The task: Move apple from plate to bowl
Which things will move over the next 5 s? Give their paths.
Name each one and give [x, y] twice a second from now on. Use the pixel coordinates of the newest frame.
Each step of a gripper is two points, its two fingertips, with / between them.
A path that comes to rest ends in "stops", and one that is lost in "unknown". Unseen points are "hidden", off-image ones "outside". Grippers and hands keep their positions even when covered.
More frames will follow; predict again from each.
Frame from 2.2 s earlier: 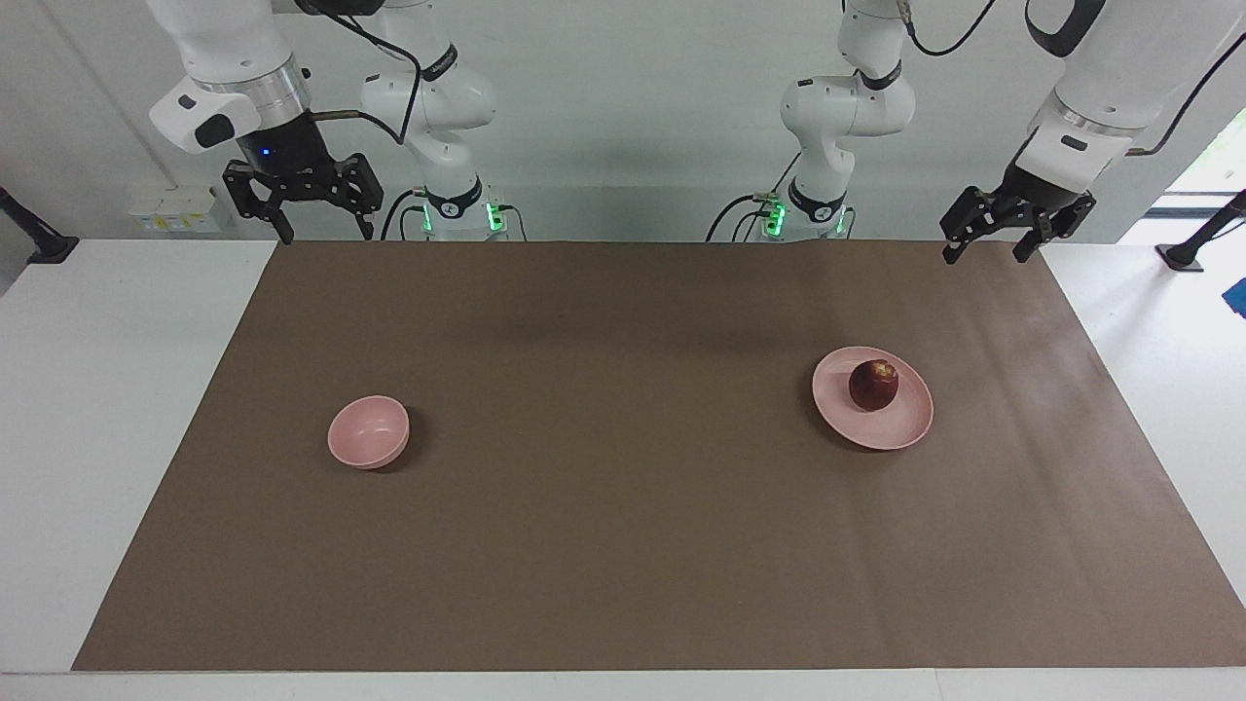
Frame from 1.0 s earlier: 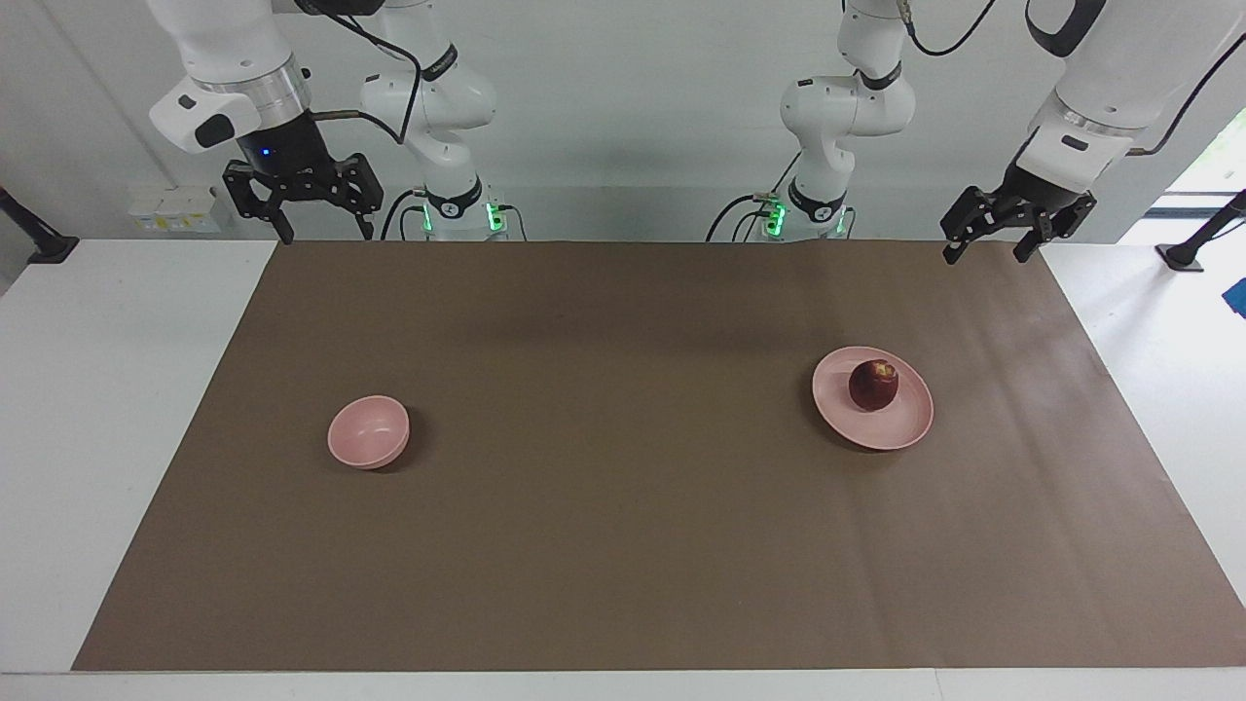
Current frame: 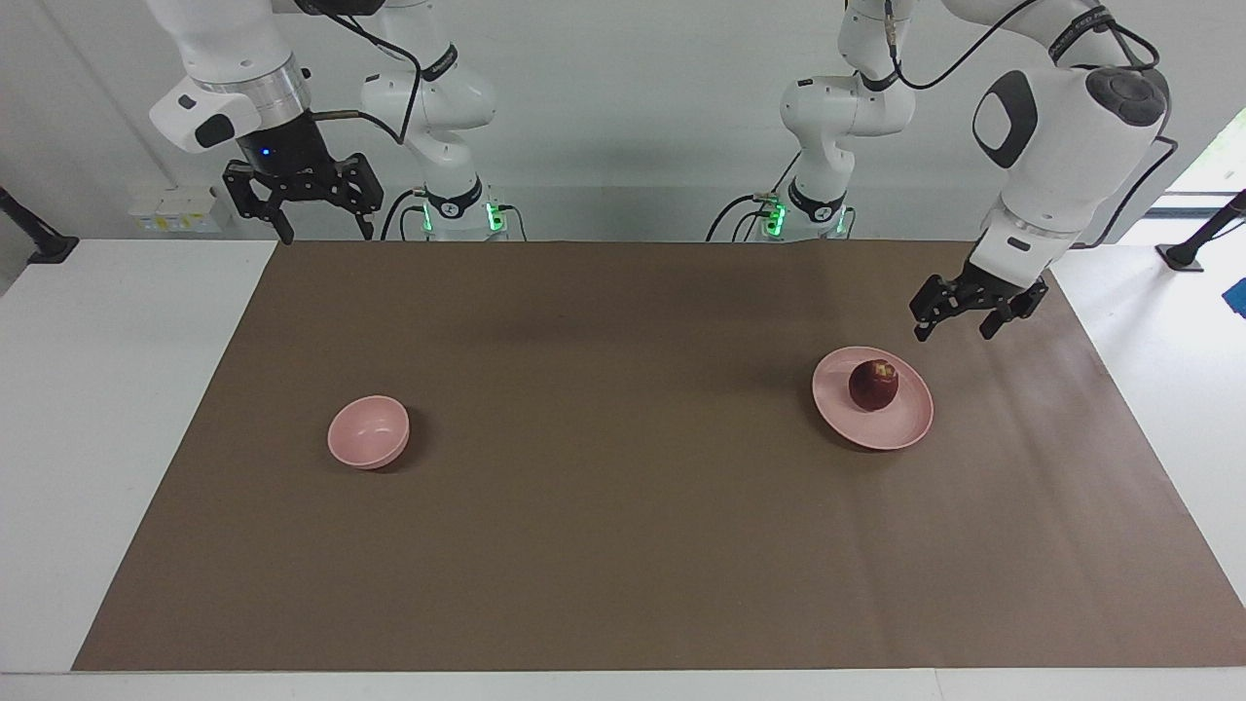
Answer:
dark red apple: [874, 384] [874, 384] [873, 385] [873, 374] [883, 358] [896, 335] [824, 313] [746, 289] [706, 267] [687, 252] [650, 230]
robot's left gripper: [925, 335]/[987, 333] [890, 376]/[945, 374] [849, 398]/[899, 396] [846, 385]/[886, 383] [863, 366]/[906, 364] [876, 341]/[922, 342] [818, 324]/[864, 332] [723, 290]/[766, 301] [680, 268]/[721, 277] [664, 258]/[700, 259] [633, 235]/[664, 224]

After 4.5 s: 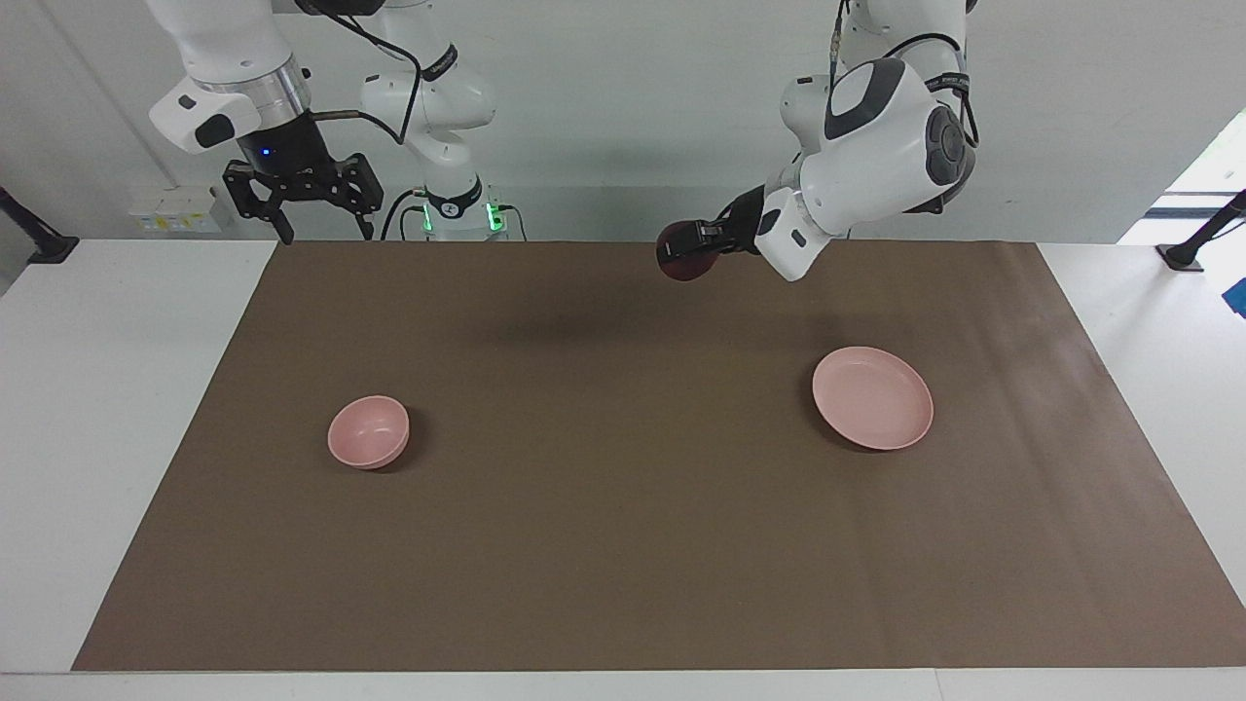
dark red apple: [685, 251] [649, 229] [623, 223] [602, 226] [563, 206] [528, 193] [490, 174] [461, 159] [446, 161] [444, 177] [445, 184]
robot's left gripper: [663, 258]/[699, 258] [632, 234]/[662, 223] [603, 236]/[625, 215] [594, 249]/[609, 219] [542, 226]/[558, 195] [514, 214]/[530, 182] [471, 193]/[485, 159] [440, 175]/[451, 141] [421, 172]/[431, 136] [431, 201]/[434, 163] [433, 210]/[435, 171]
robot's right gripper: [291, 238]/[366, 234] [291, 238]/[366, 234] [283, 237]/[358, 235] [291, 233]/[361, 228] [351, 235]/[395, 216] [406, 204]/[430, 173] [432, 203]/[454, 171] [446, 197]/[469, 165] [443, 197]/[465, 166] [446, 187]/[469, 156] [446, 186]/[469, 154]

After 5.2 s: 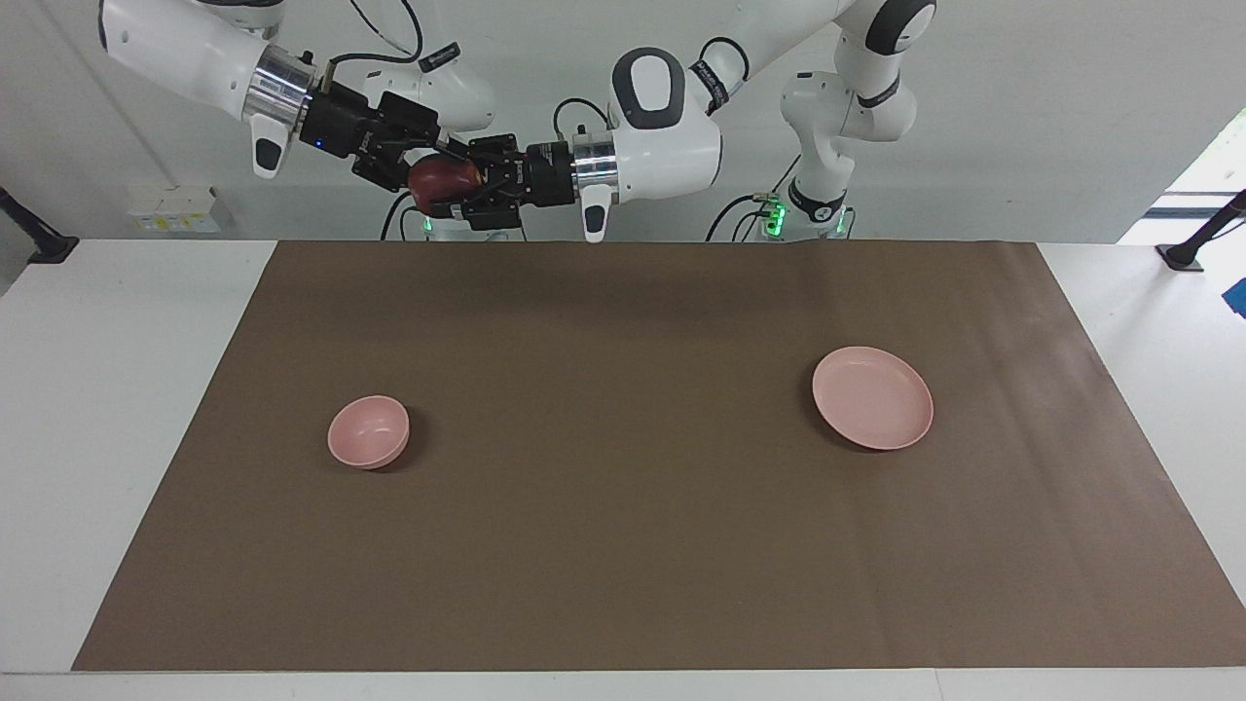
dark red apple: [444, 183] [434, 173] [433, 170] [432, 169] [437, 171] [440, 177] [413, 210] [369, 287] [351, 366] [354, 402] [355, 412]
robot's left gripper: [431, 208]/[433, 169] [421, 194]/[425, 155] [417, 189]/[422, 151] [417, 189]/[422, 150] [421, 193]/[427, 145] [448, 229]/[457, 189] [511, 282]/[536, 255] [618, 344]/[656, 327] [767, 367]/[822, 367] [842, 360]/[904, 363] [878, 349]/[942, 349]
robot's right gripper: [443, 189]/[467, 157] [436, 198]/[462, 162] [435, 193]/[459, 161] [435, 192]/[459, 161] [438, 192]/[462, 162] [440, 197]/[466, 169] [404, 221]/[439, 204] [351, 306]/[396, 306] [326, 373]/[380, 376] [326, 410]/[380, 413] [329, 417]/[382, 420]

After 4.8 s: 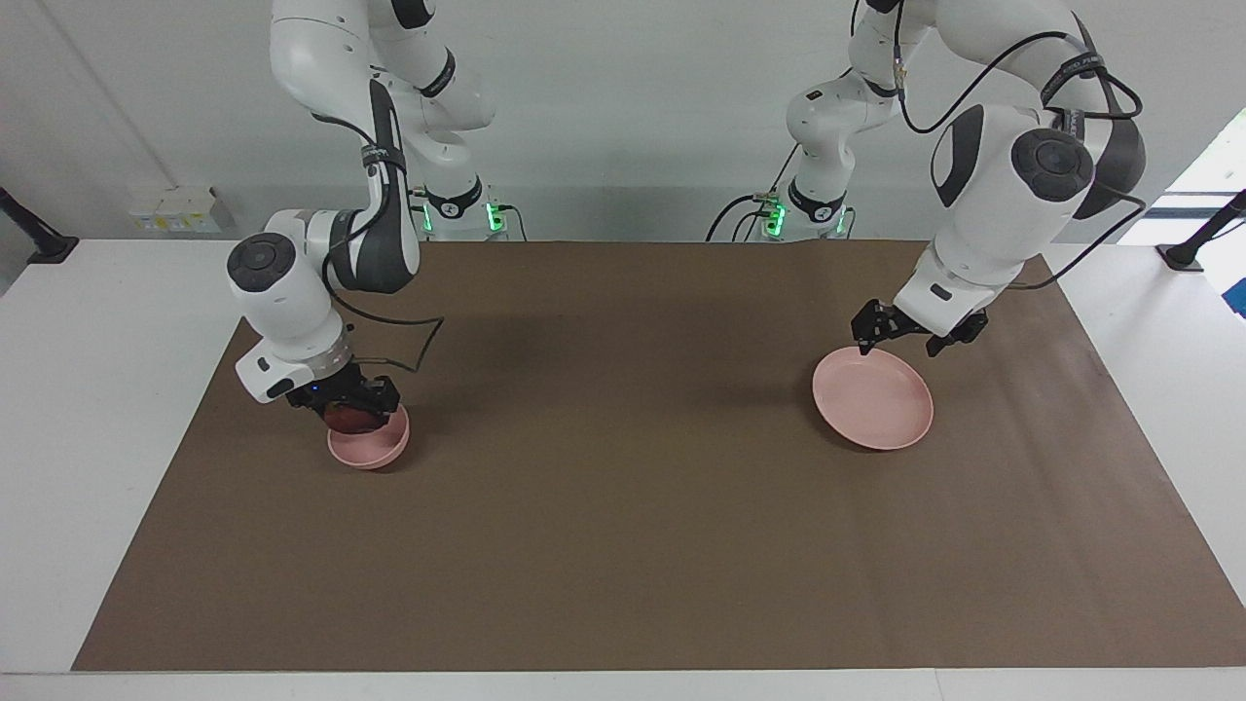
robot's left gripper: [864, 354]/[928, 355] [895, 324]/[963, 323] [942, 281]/[1015, 282] [950, 228]/[1024, 229] [957, 230]/[1029, 230] stops
robot's right gripper: [328, 416]/[382, 419] [331, 422]/[383, 425] [331, 426]/[384, 429] [331, 425]/[386, 429] [333, 426]/[389, 429] [322, 416]/[381, 419] [296, 356]/[360, 361] [283, 267]/[349, 270] [276, 224]/[345, 226] [271, 226]/[342, 225] [263, 224]/[336, 224]

